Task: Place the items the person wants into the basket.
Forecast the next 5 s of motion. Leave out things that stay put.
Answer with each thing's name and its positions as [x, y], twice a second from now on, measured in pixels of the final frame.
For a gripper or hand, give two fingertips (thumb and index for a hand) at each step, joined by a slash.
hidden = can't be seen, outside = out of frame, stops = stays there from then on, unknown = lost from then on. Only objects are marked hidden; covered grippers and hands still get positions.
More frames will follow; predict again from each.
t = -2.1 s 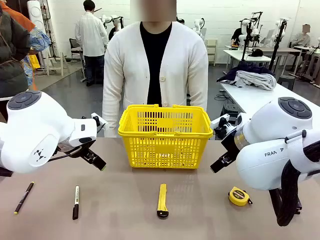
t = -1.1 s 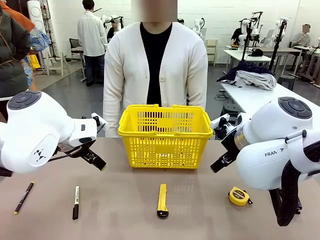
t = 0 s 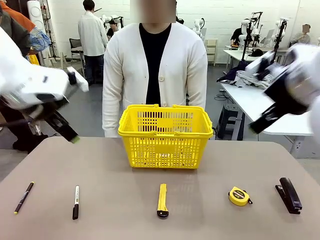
hand on the left: outside outside outside outside outside outside outside [103, 102]/[99, 107] [64, 104]/[45, 102] [63, 154]/[36, 168] [65, 155]/[38, 173]
robot's left gripper: [74, 139]/[59, 122] [59, 124]/[43, 103] [46, 108]/[40, 97] outside outside outside stops
robot's right gripper: [277, 112]/[255, 129] [313, 100]/[286, 121] outside/[315, 102] outside outside outside stops

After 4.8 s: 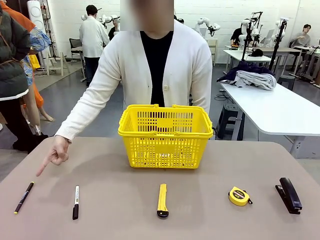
hand on the left: [65, 157]/[38, 175] [66, 152]/[39, 169] [67, 152]/[42, 167] [67, 156]/[42, 172] [67, 156]/[42, 172] [91, 140]/[77, 151] [114, 124]/[111, 129] outside outside outside outside
robot's left gripper: outside outside outside [11, 177]/outside [21, 174]/[4, 164] [21, 178]/[4, 169] [34, 192]/[12, 187] [35, 192]/[13, 188] [38, 187]/[15, 184] [31, 186]/[26, 185] [29, 188]/[28, 187]

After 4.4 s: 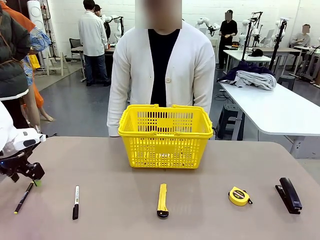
black pen with yellow ends: [24, 198] [20, 197] [17, 197] [14, 186] [22, 144] [36, 125] [44, 117] [83, 102] [133, 100] [151, 111] [150, 124]
robot's left gripper: [34, 185]/[23, 183] [30, 188]/[27, 187] [30, 187]/[27, 187] [28, 187]/[25, 186] [40, 138]/[38, 137] [60, 123]/[59, 121] [59, 123]/[58, 121] [109, 98]/[109, 96] [153, 107]/[154, 106] [166, 112]/[167, 111] [163, 128]/[163, 127]

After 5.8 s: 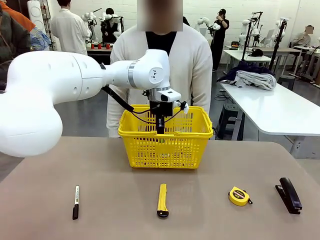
black pen with yellow ends: [149, 142] [150, 143] [152, 156] [153, 164] stops
robot's left gripper: [162, 143]/[162, 142] [163, 146]/[163, 139] [163, 145]/[163, 138] [161, 136]/[162, 126] [119, 75]/[122, 62] [45, 115]/[50, 99] [48, 135]/[52, 119] [47, 132]/[51, 117] outside outside outside

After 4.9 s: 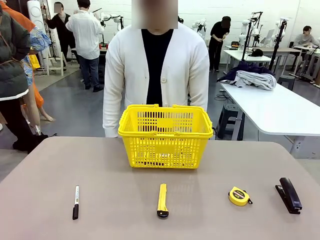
hand on the left: outside outside outside [104, 161]/[86, 182] [104, 160]/[86, 180] [105, 158]/[86, 179] [105, 157]/[87, 177] [105, 155]/[87, 175] [105, 154]/[88, 174] stops
robot's left gripper: outside outside outside outside outside outside [32, 97]/[32, 95] [32, 97]/[32, 95] [52, 102]/[46, 102] [31, 95]/[31, 94] [50, 112]/[39, 106]

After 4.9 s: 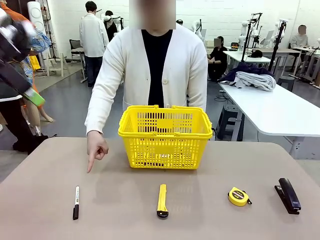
white marker with black cap: [77, 203] [77, 203] [77, 203] [77, 203] [77, 203] [77, 203] [77, 203] [75, 203] [74, 203] [72, 204] [57, 189]
hand on the left: [106, 153]/[88, 173] [106, 153]/[89, 173] [118, 134]/[115, 140] outside outside outside outside outside outside outside outside
robot's left gripper: [38, 101]/[33, 98] [73, 167]/[52, 158] [77, 172]/[53, 168] [79, 175]/[55, 169] [93, 186]/[69, 181] [94, 191]/[69, 190] [89, 191]/[64, 193] [82, 199]/[71, 199] [75, 204]/[74, 204] [75, 203]/[72, 204] [72, 196]/[69, 196]

